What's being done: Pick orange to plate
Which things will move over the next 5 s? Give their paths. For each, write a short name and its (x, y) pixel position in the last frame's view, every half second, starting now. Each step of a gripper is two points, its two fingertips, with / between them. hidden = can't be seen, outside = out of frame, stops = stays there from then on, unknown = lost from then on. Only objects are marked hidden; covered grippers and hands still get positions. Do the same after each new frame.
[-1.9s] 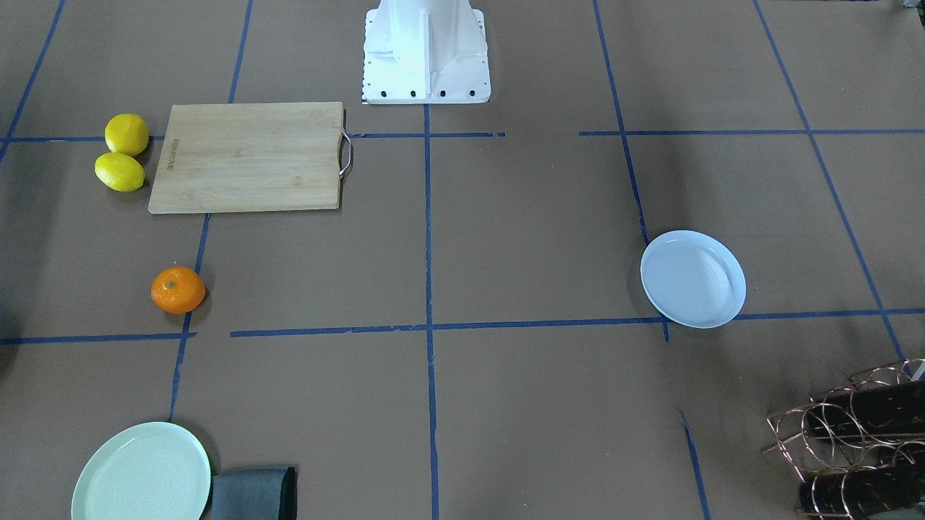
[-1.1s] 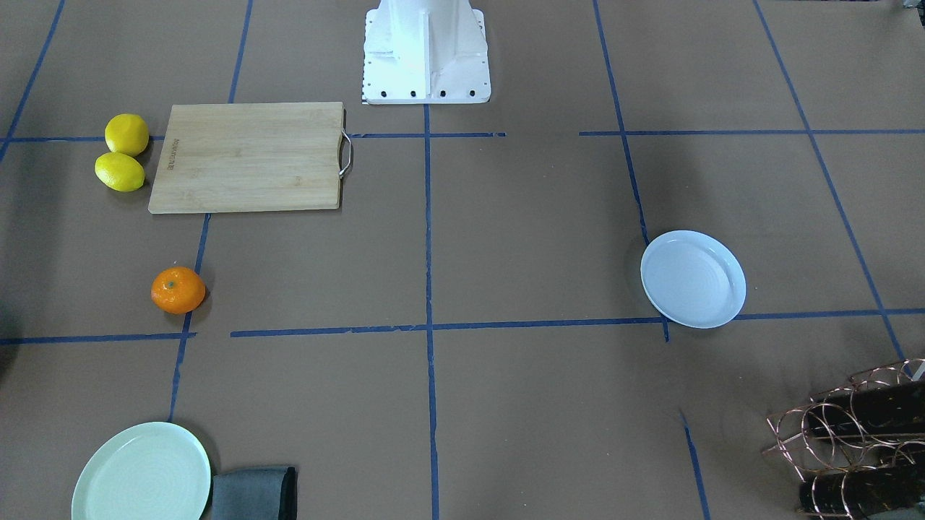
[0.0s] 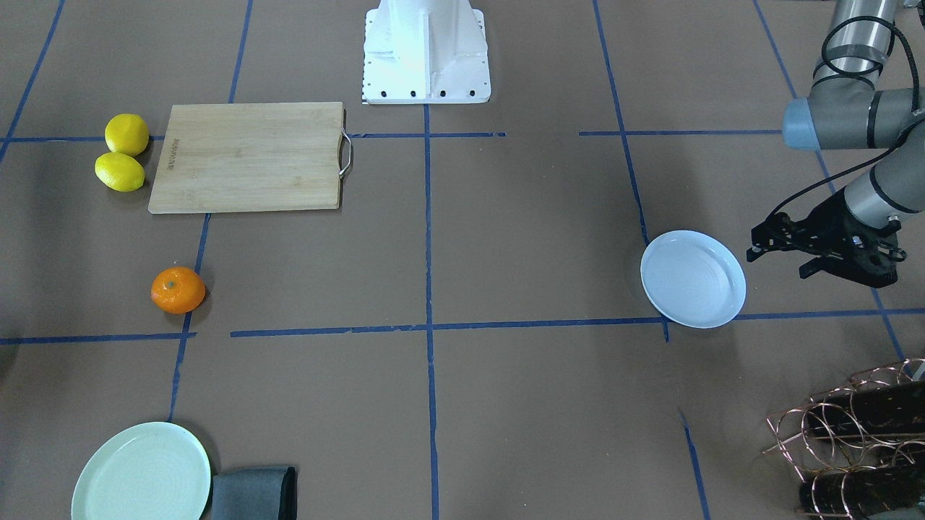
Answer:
pale blue plate: (692, 279) (692, 279) (692, 279) (688, 276) (683, 271) (672, 268) (630, 273) (522, 270) (442, 269) (433, 275) (423, 282)
robot's left gripper: (797, 273)/(748, 257) (768, 279)/(722, 272) (759, 284)/(717, 279) (746, 284)/(721, 281) (734, 282)/(732, 282) (730, 267)/(728, 266) (686, 269)/(685, 269) (540, 252)/(539, 253) (482, 258)/(480, 259) (473, 262)/(471, 262) (494, 258)/(465, 263)
robot's right gripper: outside outside outside outside outside outside outside outside (17, 233)/outside (52, 230)/outside (75, 231)/(13, 234)

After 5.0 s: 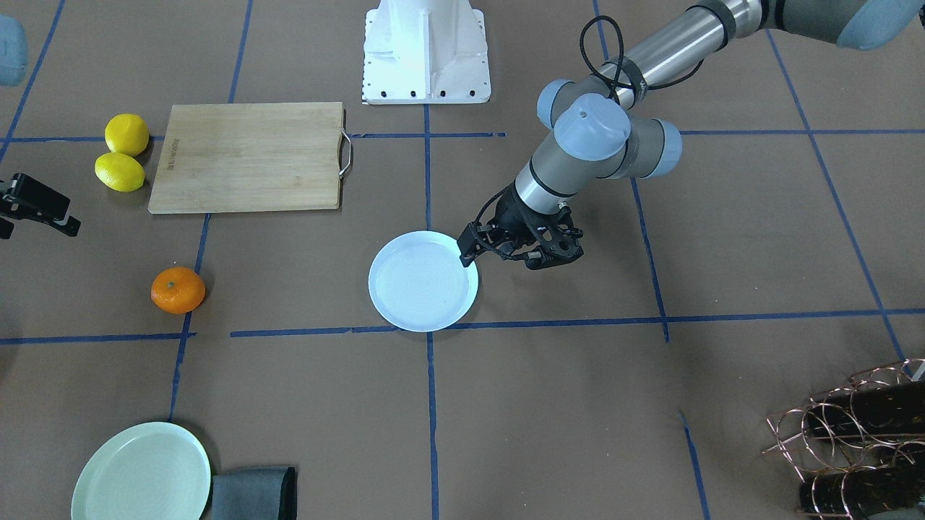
orange: (178, 290) (178, 290) (178, 290) (179, 292) (180, 293) (181, 295) (182, 298) (182, 300) (254, 291) (338, 280) (404, 273)
robot's left gripper: (494, 258)/(465, 263) (550, 259)/(505, 262) (622, 264)/(569, 262) (657, 273)/(602, 271) (665, 276)/(610, 274) (665, 277)/(610, 274) (665, 277)/(610, 274) (666, 277)/(611, 274) (691, 283)/(633, 278) (780, 289)/(718, 281) (817, 284)/(754, 274)
robot's right gripper: (75, 231)/(13, 234) (146, 247)/(88, 248) (192, 256)/(137, 257) (207, 266)/(153, 268) (215, 282)/(161, 285) (202, 293)/(147, 295) (204, 298)/(153, 300) (201, 302)/(156, 305) (267, 295)/(221, 298) (369, 280)/(326, 282) (428, 275)/(386, 277)

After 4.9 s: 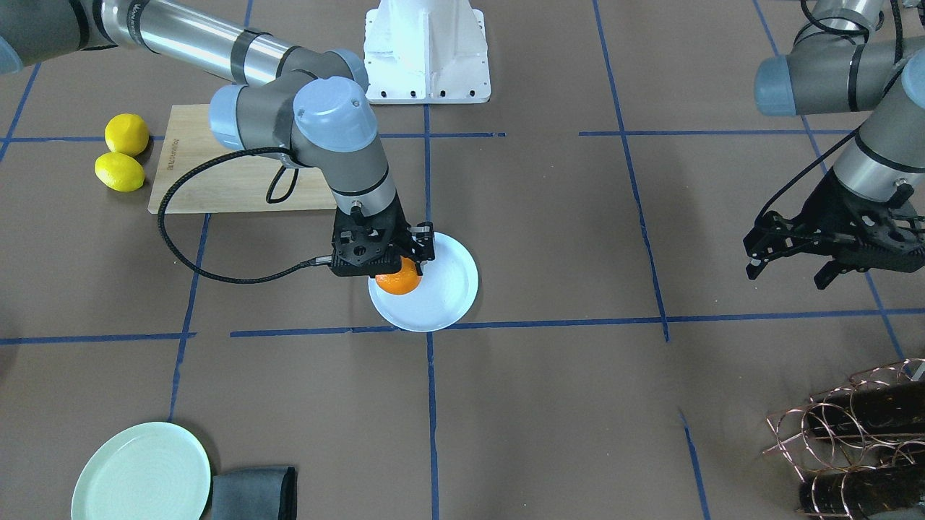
orange: (397, 272) (419, 278) (424, 279) stops
robot's left gripper: (810, 285)/(748, 276) (827, 281)/(764, 270) (843, 279)/(780, 269) (845, 279)/(782, 270) (870, 277)/(806, 270) outside/(861, 253) outside/(909, 214) outside/(911, 197) outside/(916, 188) outside outside
robot's right gripper: (418, 274)/(376, 277) (442, 279)/(400, 281) (449, 282)/(400, 284) (449, 279)/(396, 281) (345, 264)/(283, 267) (157, 253)/(84, 265) outside outside outside outside outside

